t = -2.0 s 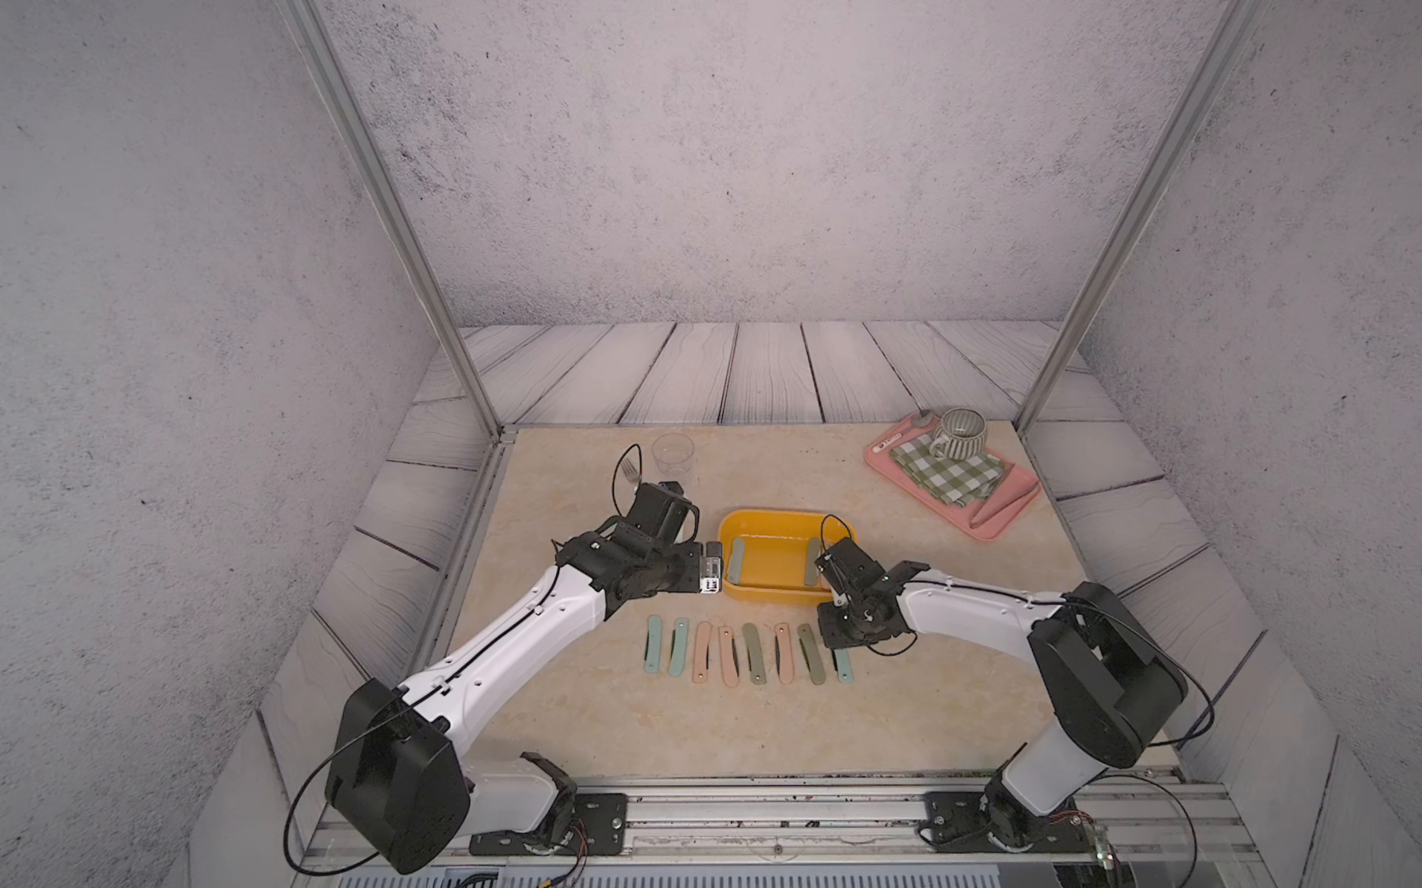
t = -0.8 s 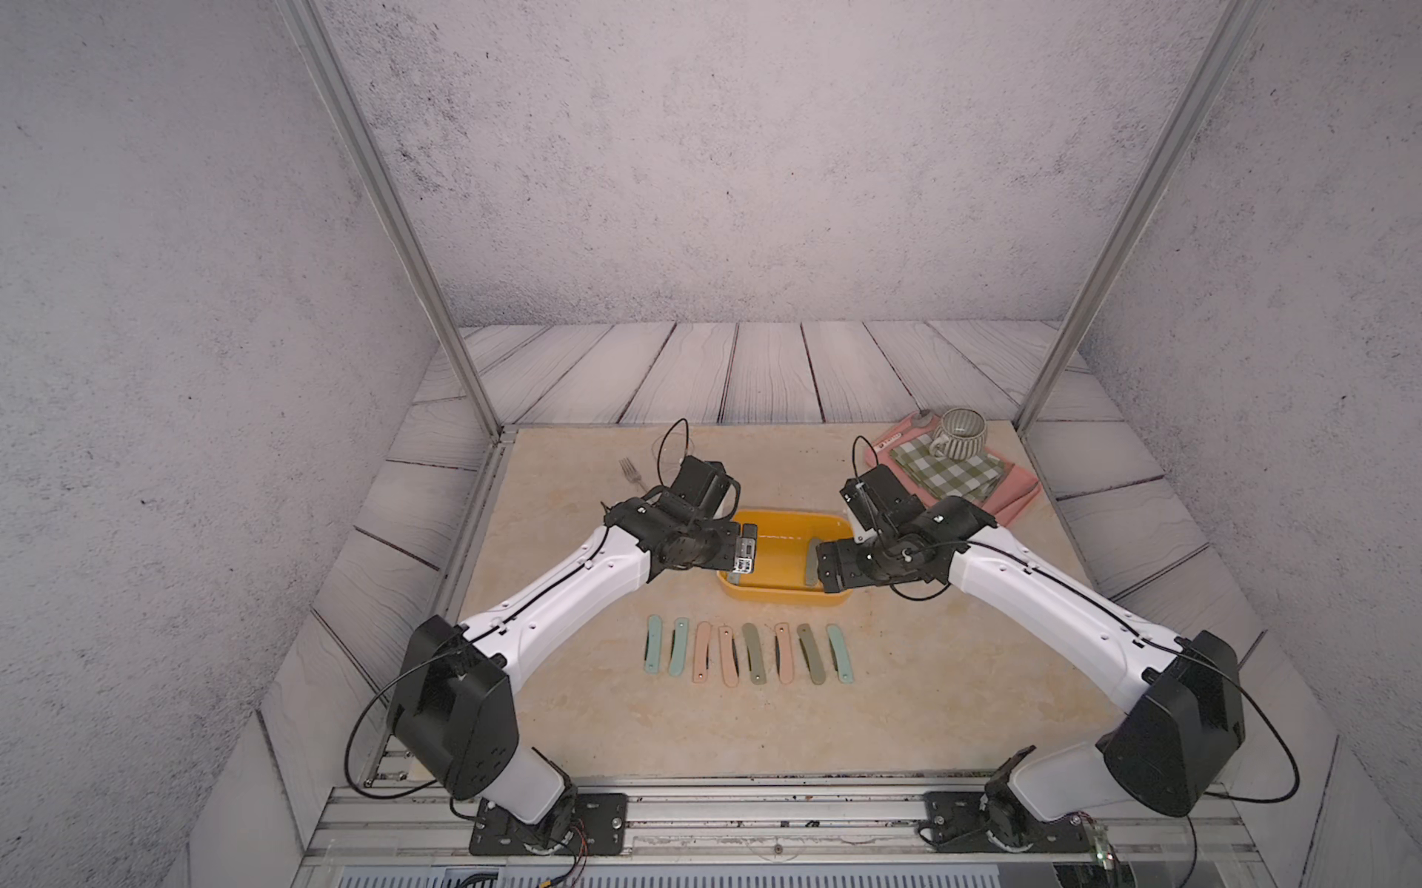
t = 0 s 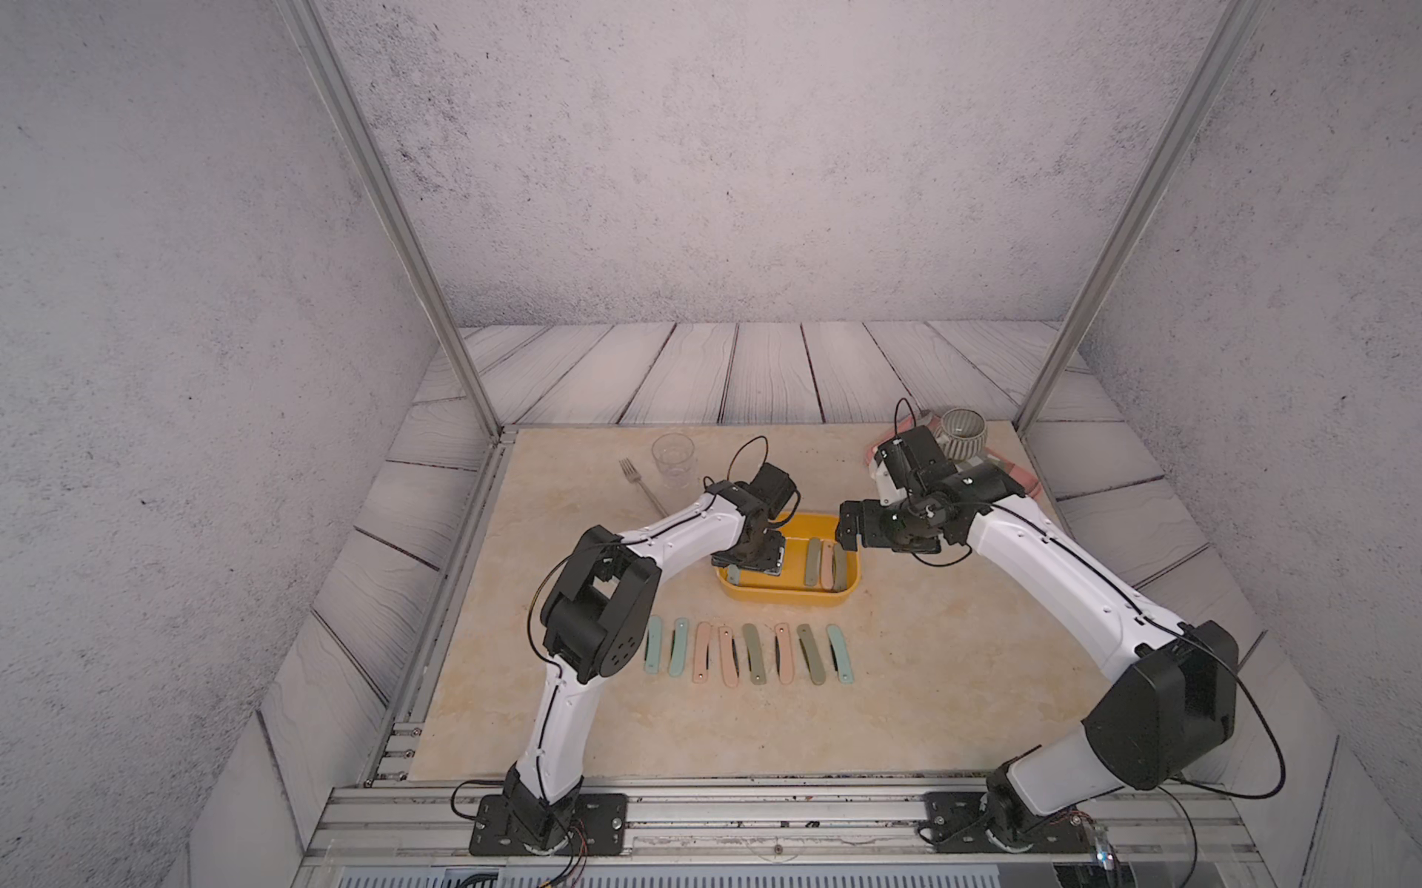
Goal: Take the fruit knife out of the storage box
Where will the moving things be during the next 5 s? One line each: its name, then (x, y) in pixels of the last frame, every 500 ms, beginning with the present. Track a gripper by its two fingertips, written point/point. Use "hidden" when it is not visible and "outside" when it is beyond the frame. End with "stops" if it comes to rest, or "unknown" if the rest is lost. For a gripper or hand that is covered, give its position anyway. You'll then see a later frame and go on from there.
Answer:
teal folding fruit knife: (738, 559) (736, 559) (737, 559) (743, 559) (752, 561) (755, 562) (755, 562) (754, 563) (756, 556) (734, 547) (672, 579)
robot's left gripper: (734, 559)/(772, 566) (728, 550)/(764, 555) (739, 553)/(770, 557) (745, 551)/(775, 555) (756, 550)/(772, 553) (755, 549)/(772, 552) (750, 552)/(775, 557) (755, 556)/(767, 559) (759, 544)/(771, 547) (754, 511)/(768, 513) (663, 572)/(677, 573)

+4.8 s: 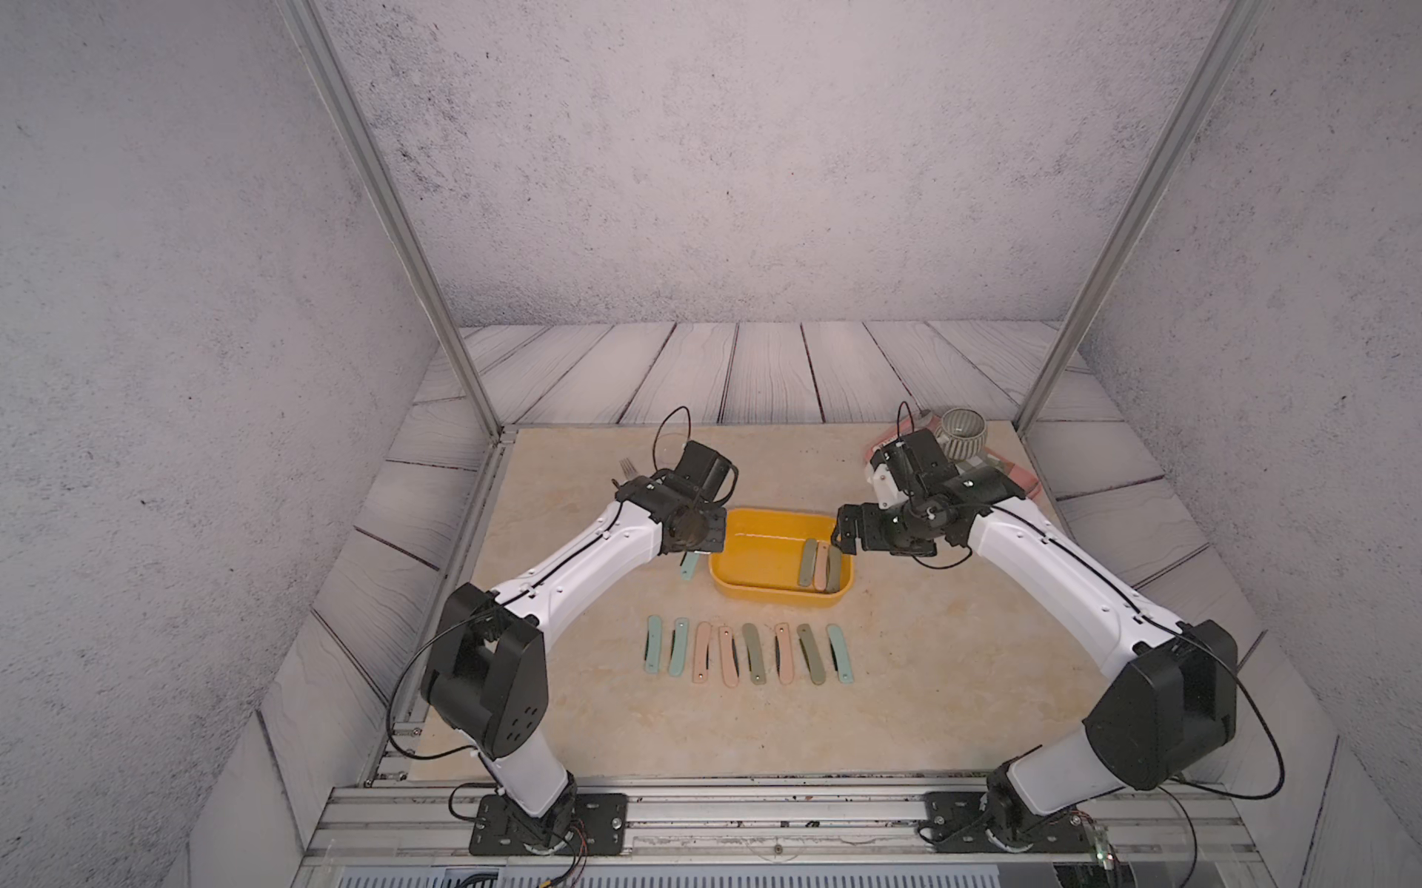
teal folding fruit knife: (696, 553) (638, 617) (627, 634) stops
robot's left gripper: (694, 533)/(708, 535) (632, 602)/(646, 602) (623, 621)/(637, 621) (624, 624)/(637, 624) (619, 624)/(641, 623) (616, 607)/(648, 605) (626, 563)/(673, 557) (623, 558)/(681, 550) stops
robot's right gripper: (834, 540)/(889, 543) (834, 551)/(888, 553) (832, 553)/(886, 554) (832, 553)/(886, 555) (830, 555)/(884, 557) (820, 550)/(874, 551) (797, 540)/(830, 539) (790, 549)/(817, 549) stops

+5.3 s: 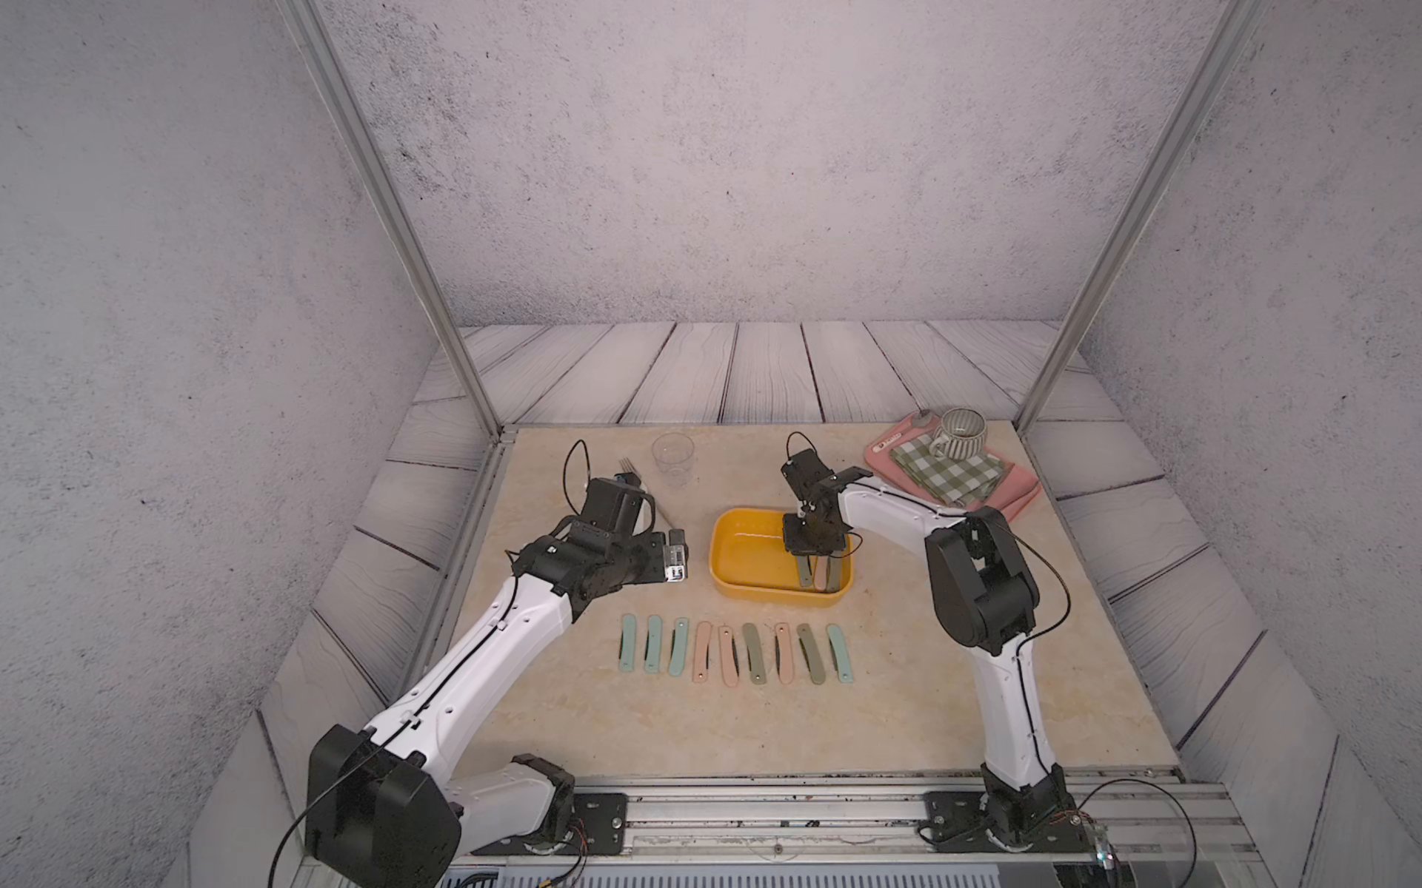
olive green folding fruit knife: (802, 564) (801, 565) (799, 562) (799, 551) (805, 539) (834, 560) (863, 616) (869, 641) stops
robot's left gripper: (628, 558)/(686, 552) (629, 558)/(687, 553) (630, 557)/(687, 552) (630, 557)/(688, 552) (631, 557)/(688, 552) (633, 559)/(690, 554) (646, 555)/(703, 552) (653, 554)/(710, 553) (660, 553)/(717, 553) (663, 552)/(720, 552) (675, 545)/(733, 548)
robot's right gripper: (793, 552)/(805, 552) (791, 552)/(803, 552) (790, 552)/(802, 551) (788, 540)/(801, 539) (792, 522)/(805, 521) (821, 534)/(835, 533) (857, 608)/(871, 607) (859, 623)/(873, 622) (858, 637)/(872, 636) (852, 636)/(876, 635) (853, 618)/(893, 617)

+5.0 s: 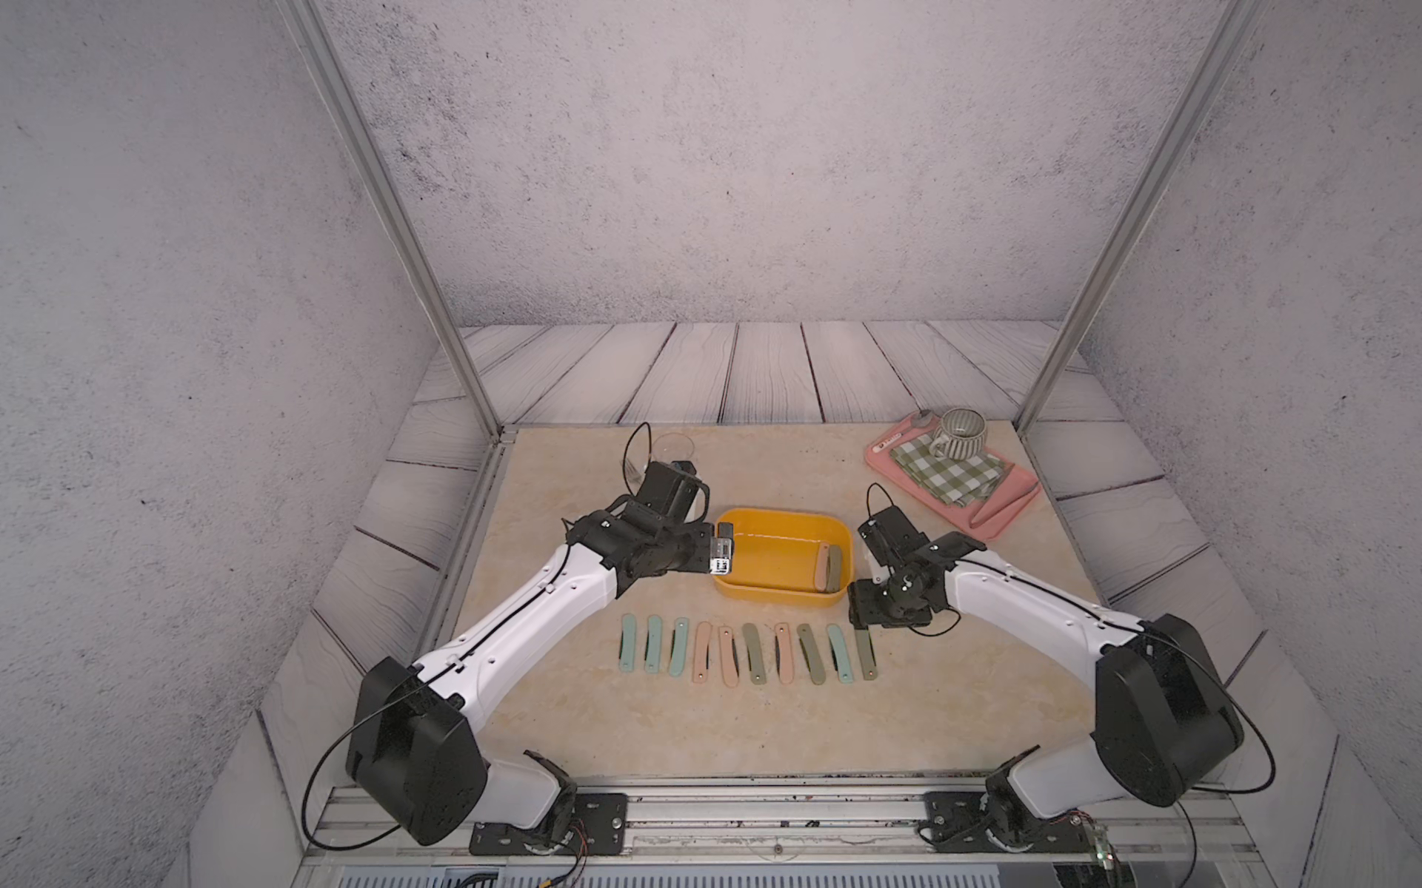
robot's left gripper: (675, 545)/(733, 548) (714, 536)/(770, 546) (749, 549)/(802, 563) (758, 556)/(809, 570) (764, 560)/(811, 573) (780, 554)/(821, 566) (792, 558)/(833, 571) (787, 557)/(821, 569) (794, 559)/(811, 565) stops
robot's right gripper: (853, 618)/(893, 617) (862, 581)/(922, 582) (872, 554)/(930, 562) stops

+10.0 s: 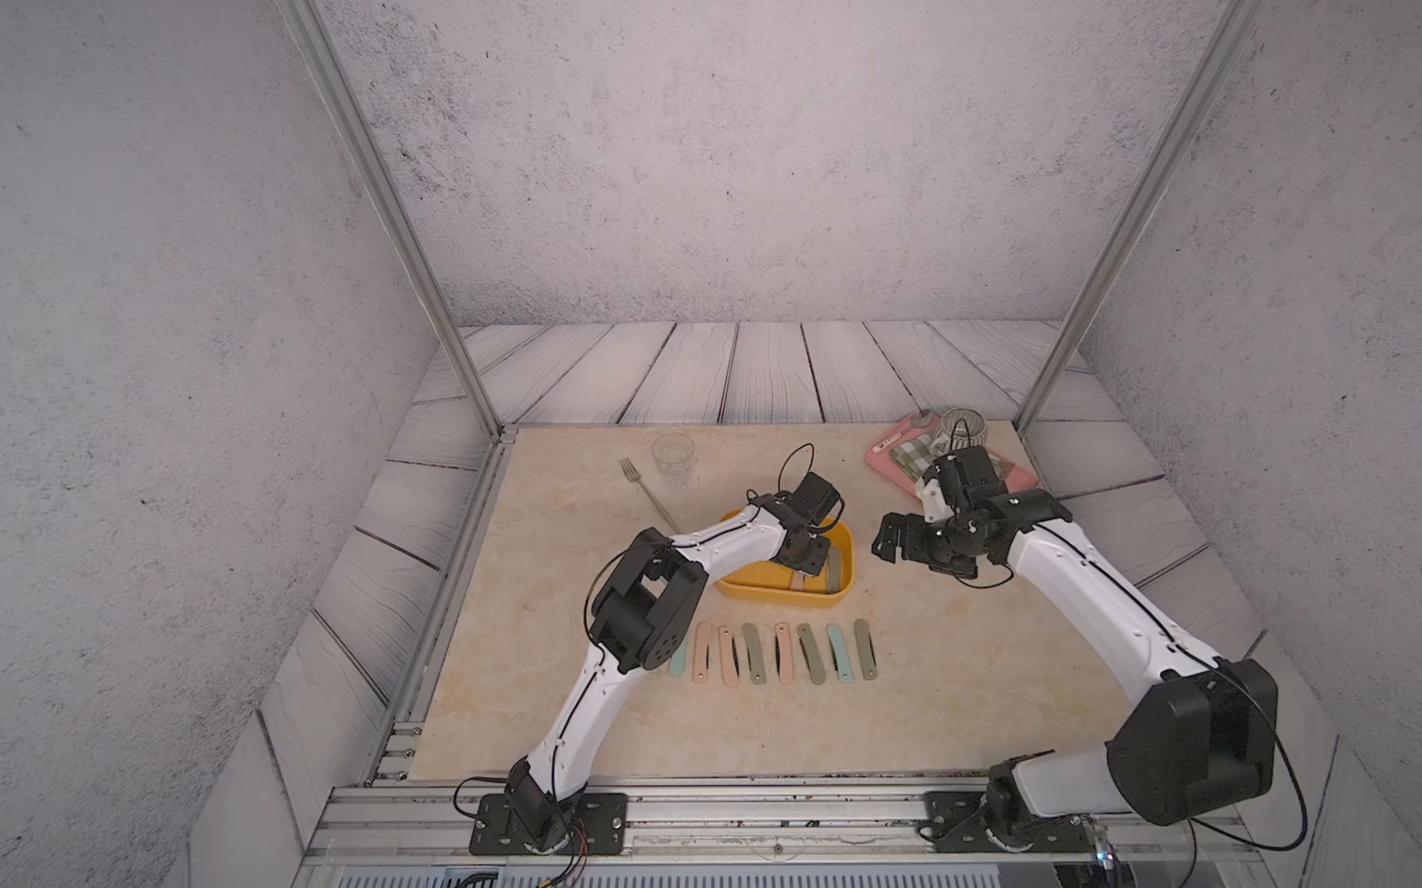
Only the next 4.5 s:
pink folding fruit knife: (802, 566) (798, 566) (798, 566) (796, 558) (778, 528) (703, 554) (644, 609) (621, 618) (608, 621) (604, 619)
robot's left gripper: (796, 556)/(815, 563) (800, 558)/(810, 562) (799, 554)/(809, 558) (800, 539)/(811, 544) (788, 500)/(799, 503) (703, 528)/(716, 530) (635, 596)/(648, 597) (614, 602)/(626, 602) (604, 610)/(616, 610) (602, 612)/(614, 612)
robot's right gripper: (875, 549)/(930, 562) (873, 550)/(929, 564) (873, 550)/(928, 564) (871, 551)/(926, 564) (870, 549)/(923, 562) (864, 551)/(918, 564) (859, 555)/(913, 566) (855, 558)/(908, 569) stops

